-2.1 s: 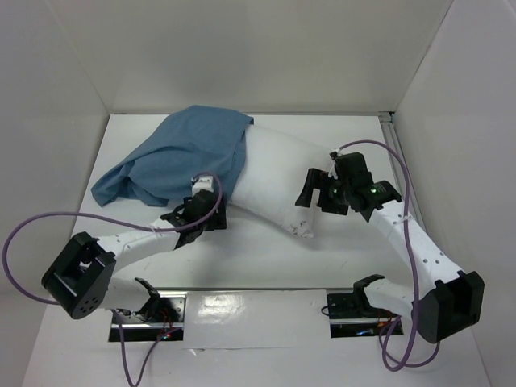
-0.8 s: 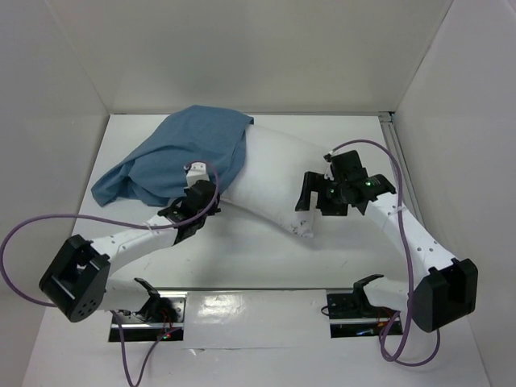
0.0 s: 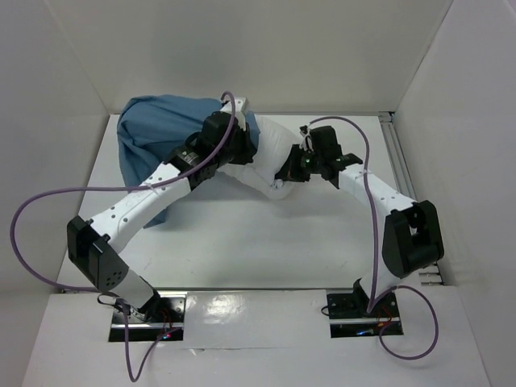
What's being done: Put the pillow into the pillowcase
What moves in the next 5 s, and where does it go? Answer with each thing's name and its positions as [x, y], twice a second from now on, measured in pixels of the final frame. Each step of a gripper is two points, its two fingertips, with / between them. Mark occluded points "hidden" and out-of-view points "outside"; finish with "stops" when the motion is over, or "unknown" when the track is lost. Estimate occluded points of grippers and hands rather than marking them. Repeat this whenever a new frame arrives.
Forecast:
white pillow: [218, 145] [227, 151] [253, 161] [246, 218] [256, 213] [246, 198] [240, 192] [240, 191] [231, 175] [255, 131] [280, 181]
blue pillowcase: [176, 142] [168, 159] [194, 154] [192, 237] [186, 218] [176, 183] [171, 166] [171, 162] [185, 142] [238, 81] [265, 140]
robot's left gripper: [256, 151]/[256, 151] [237, 141]/[237, 141] [277, 164]/[277, 164] [283, 174]/[283, 174] [265, 158]/[265, 158] [240, 122]/[255, 120] [199, 146]/[224, 146] [194, 154]/[210, 154] [224, 151]/[224, 151] [300, 124]/[300, 124] [283, 171]/[283, 171]
robot's right gripper: [275, 177]/[275, 177] [281, 167]/[281, 167] [297, 166]/[297, 166] [305, 163]/[305, 163] [323, 194]/[323, 194] [316, 164]/[335, 177] [324, 165]/[345, 176] [290, 206]/[310, 212] [278, 209]/[280, 210] [280, 163]/[281, 163] [307, 202]/[308, 202]

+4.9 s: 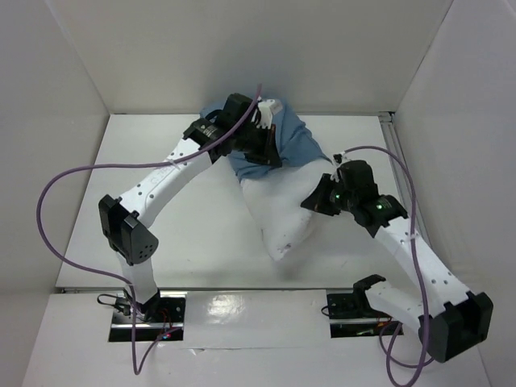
white pillow: [281, 182] [279, 174] [278, 169] [278, 169] [278, 169] [266, 162] [244, 166] [253, 186] [261, 181] [265, 157] [262, 158]
blue pillowcase: [270, 139] [244, 143] [227, 145] [227, 145] [227, 145] [220, 144] [193, 168] [191, 177] [199, 171] [205, 153] [205, 153]
robot's left gripper: [282, 165]/[282, 165] [276, 163]/[298, 169] [215, 204]/[239, 206] [222, 219]/[245, 218] [231, 207]/[231, 207] [252, 184]/[252, 184] [293, 174]/[293, 174] [265, 163]/[265, 163] [259, 136]/[277, 140] [245, 152]/[266, 156] [251, 151]/[274, 155]
robot's right gripper: [303, 203]/[305, 203] [310, 182]/[334, 189] [325, 165]/[349, 176] [319, 183]/[341, 193] [311, 200]/[333, 209] [306, 197]/[306, 197] [302, 166]/[302, 166] [320, 192]/[320, 192] [321, 144]/[343, 158] [335, 144]/[359, 157] [325, 162]/[347, 172]

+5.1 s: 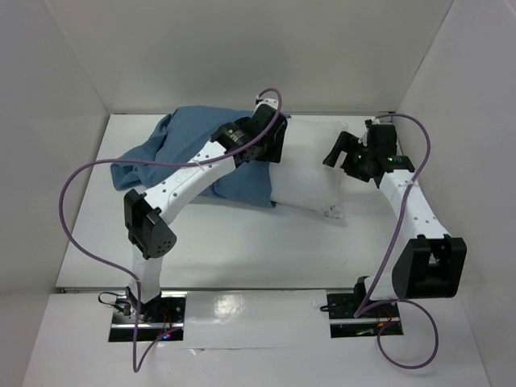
white pillow: [261, 160] [261, 160] [249, 161] [240, 164] [237, 169] [237, 169] [237, 163] [232, 157] [238, 182] [245, 207] [244, 210]
blue pillowcase: [205, 155] [203, 154] [202, 157] [202, 161] [206, 164] [206, 163] [209, 158] [211, 156] [208, 180] [203, 203] [197, 197]
robot's left gripper: [252, 150]/[274, 154] [264, 153]/[266, 154] [309, 160]/[309, 160] [287, 167]/[301, 171] [232, 190]/[246, 193] [233, 224]/[257, 227] [253, 210]/[253, 210] [297, 188]/[297, 188] [293, 162]/[293, 162] [272, 135]/[288, 136] [268, 152]/[290, 160]
robot's right gripper: [325, 162]/[348, 172] [326, 162]/[348, 173] [298, 169]/[298, 169] [288, 178]/[302, 187] [311, 183]/[333, 192] [311, 198]/[333, 206] [305, 204]/[327, 211] [291, 193]/[291, 193] [309, 179]/[309, 179] [308, 178]/[318, 181] [340, 157]/[362, 171]

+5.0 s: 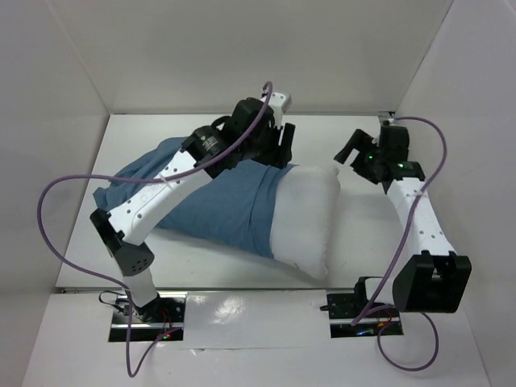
white pillow: [244, 210] [244, 210] [236, 201] [225, 206] [221, 212] [222, 207] [245, 178] [259, 159] [258, 157] [258, 156] [240, 146]
blue pillowcase: [197, 198] [196, 197] [204, 190] [199, 201] [194, 212] [197, 207] [222, 170] [236, 146] [235, 144] [235, 144] [226, 138]
robot's left gripper: [269, 149]/[290, 156] [262, 178]/[280, 184] [284, 186]/[284, 186] [317, 189]/[317, 189] [242, 171]/[263, 176] [201, 227]/[212, 227] [234, 176]/[234, 176] [231, 210]/[254, 217] [237, 219]/[258, 223] [247, 210]/[247, 210] [285, 209]/[285, 209]
robot's right gripper: [335, 158]/[358, 171] [332, 187]/[353, 200] [316, 210]/[317, 211] [298, 187]/[298, 187] [309, 188]/[328, 199] [307, 226]/[325, 231] [290, 230]/[290, 230] [285, 218]/[285, 218] [285, 212]/[285, 212] [286, 211]/[286, 211] [275, 193]/[275, 193]

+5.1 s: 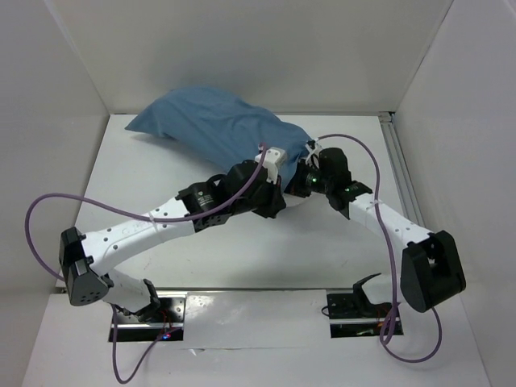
white pillow: [235, 143] [223, 140] [211, 150] [210, 152] [210, 152] [209, 152] [201, 161] [192, 188] [193, 186] [186, 195] [181, 200]
blue pillowcase: [224, 137] [210, 133] [201, 145] [200, 147] [200, 147] [199, 147] [192, 152] [181, 174] [183, 172] [176, 183] [172, 187]
robot's left gripper: [286, 206]/[286, 206] [269, 201]/[269, 201] [210, 234]/[234, 233] [211, 239]/[234, 234] [208, 229]/[229, 221] [214, 220]/[214, 220] [188, 227]/[188, 227] [168, 238]/[168, 238] [167, 235]/[167, 235] [156, 240]/[166, 229] [184, 212]/[207, 208]
robot's right gripper: [274, 187]/[274, 187] [245, 186]/[245, 186] [229, 188]/[229, 188] [228, 189]/[228, 189] [228, 189]/[228, 189] [228, 189]/[228, 189] [225, 216]/[243, 212] [294, 211]/[301, 212] [285, 210]/[287, 210] [270, 213]/[280, 213] [273, 213]/[291, 212]

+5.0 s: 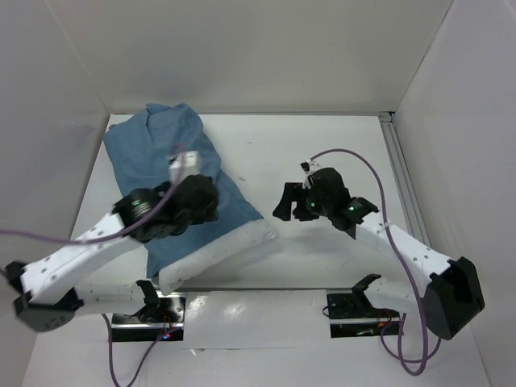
white pillow: [181, 200] [181, 200] [181, 200] [188, 193] [205, 186] [223, 179] [226, 177] [235, 167] [245, 159] [244, 155] [244, 154]
blue pillowcase: [172, 187] [172, 187] [172, 187] [179, 181] [196, 177] [213, 172] [216, 171] [228, 162] [242, 152] stops
robot's left gripper: [191, 209]/[214, 207] [224, 212]/[247, 226] [225, 218]/[230, 221] [262, 205]/[262, 205] [308, 188]/[308, 188] [305, 161]/[305, 161] [311, 164]/[311, 164] [323, 171]/[323, 171] [291, 187]/[309, 194] [212, 238]/[236, 242] [227, 224]/[246, 225]
robot's right gripper: [274, 212]/[293, 212] [285, 229]/[300, 234] [261, 244]/[273, 246] [251, 230]/[251, 230] [273, 197]/[273, 197] [290, 189]/[304, 193] [278, 215]/[288, 219] [261, 203]/[261, 203] [263, 200]/[263, 200] [272, 192]/[272, 192] [272, 189]/[272, 189]

